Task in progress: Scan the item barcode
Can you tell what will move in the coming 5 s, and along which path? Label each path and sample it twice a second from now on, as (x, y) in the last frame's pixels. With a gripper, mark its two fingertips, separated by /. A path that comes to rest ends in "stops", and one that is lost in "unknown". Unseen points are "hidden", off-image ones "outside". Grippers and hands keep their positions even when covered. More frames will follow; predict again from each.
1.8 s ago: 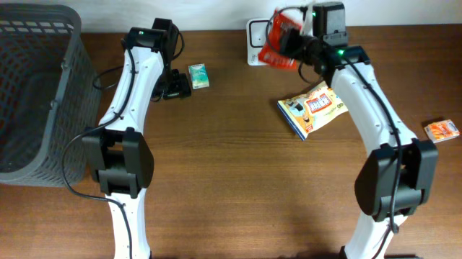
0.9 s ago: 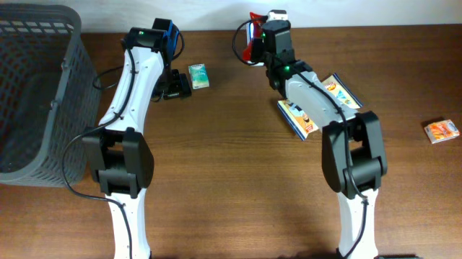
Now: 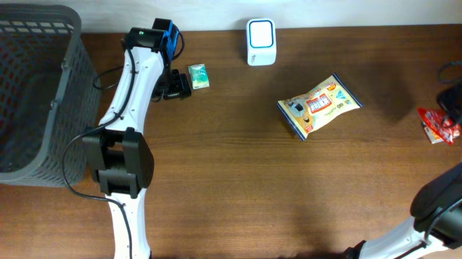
red snack packet: (442, 125) (440, 160) stops
large yellow packet: (319, 106) (319, 106) (319, 106) (319, 106) (319, 106) (326, 103) (305, 95) (262, 108) (265, 119) (275, 124) (280, 127)
robot's right gripper: (454, 115)/(455, 117) (434, 102)/(453, 130) (334, 71)/(359, 91) (283, 105)/(316, 99) (280, 119)/(308, 104) (299, 112)/(310, 106) (297, 92)/(297, 92) (260, 96)/(260, 96) (266, 107)/(267, 107) (304, 102)/(340, 99) (281, 96)/(284, 96)

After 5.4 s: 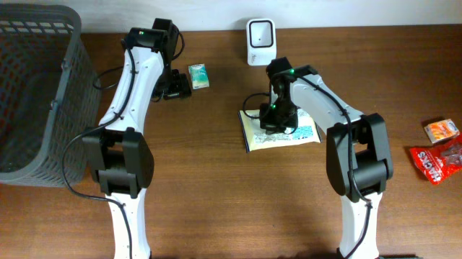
large yellow packet: (280, 127) (280, 131) (278, 133) (278, 135) (277, 135) (277, 135) (277, 135) (277, 135) (285, 133) (274, 127) (234, 113)
robot's left gripper: (147, 105)/(181, 98) (147, 105)/(181, 98) (147, 105)/(181, 98) (147, 105)/(181, 98) (147, 105)/(181, 98) (147, 105)/(181, 98) (154, 106)/(187, 97) (227, 141)/(256, 144) (247, 145)/(263, 143) (257, 140)/(257, 140) (221, 132)/(221, 132)
robot's right gripper: (267, 133)/(267, 133) (263, 130)/(263, 130) (263, 146)/(263, 146) (295, 100)/(295, 100) (300, 121)/(300, 121) (326, 83)/(356, 95) (326, 80)/(359, 92) stops

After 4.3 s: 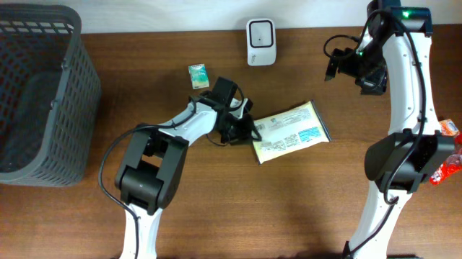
large yellow packet: (290, 132) (250, 119) (209, 105) (155, 103) (196, 115) (222, 129) (222, 129) (222, 129) (221, 128) (221, 127) (220, 125)
robot's left gripper: (255, 142)/(261, 140) (249, 141)/(249, 141) (190, 104)/(190, 104) (136, 97)/(136, 97) (187, 119)/(187, 119) (242, 120)/(262, 127) (149, 98)/(187, 95) (116, 102)/(153, 90) (94, 115)/(131, 99) stops
robot's right gripper: (326, 80)/(359, 92) (326, 80)/(359, 92) (326, 80)/(359, 92) (326, 80)/(359, 92) (326, 80)/(359, 92) (326, 80)/(359, 92) (326, 74)/(358, 87) (266, 79)/(294, 79) (206, 123)/(223, 110) (208, 134)/(221, 122) (217, 131)/(222, 128)

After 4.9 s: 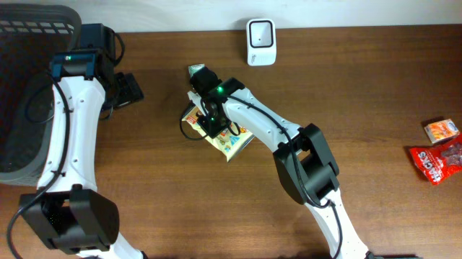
large yellow packet: (219, 125) (220, 125) (221, 124) (227, 101) (265, 30) (263, 16) (310, 24) (388, 70) (435, 127) stops
robot's right gripper: (215, 128)/(215, 128) (217, 134)/(239, 112) (223, 130)/(230, 124) (227, 101)/(227, 101) (284, 1)/(284, 1) (272, 6)/(272, 6) (297, 8)/(297, 8) (445, 73)/(445, 73) (444, 102)/outside (450, 75)/outside (439, 73)/outside

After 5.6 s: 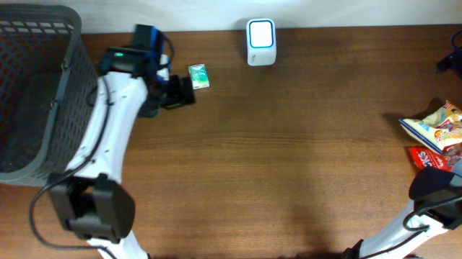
small teal tissue pack: (199, 76) (199, 76) (199, 76) hidden hidden hidden hidden (217, 122) (218, 130) (215, 132) (206, 127)
robot's left gripper: (157, 111)/(192, 101) (186, 123)/(218, 118) (190, 102)/(220, 98) (184, 89)/(215, 85) (178, 81)/(208, 77) (192, 80)/(206, 79) (203, 94)/(208, 94) (206, 129)/(228, 123) (185, 121)/(206, 115) (208, 129)/(223, 128) (214, 137)/(218, 137)

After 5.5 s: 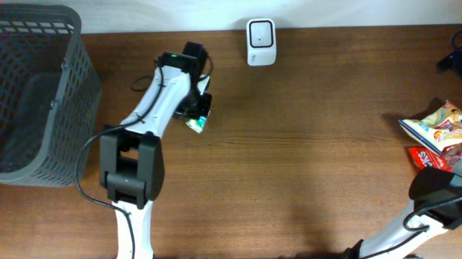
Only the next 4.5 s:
small teal tissue pack: (198, 121) hidden hidden (227, 117) stops
robot's left gripper: (194, 118)/(196, 118) (210, 120)/(212, 121) (210, 120)/(216, 121) (223, 114)/(230, 115) (223, 101)/(234, 102) (185, 88)/(201, 88) (158, 99)/(193, 96) (155, 113)/(190, 111) (168, 116)/(194, 113) (172, 111)/(193, 109)
robot's right gripper: (438, 73)/outside (438, 73)/outside (438, 73)/outside (438, 73)/outside (438, 73)/outside (438, 73)/outside (438, 73)/outside (421, 62)/(444, 96) (315, 73)/(346, 88) (273, 107)/(273, 107)

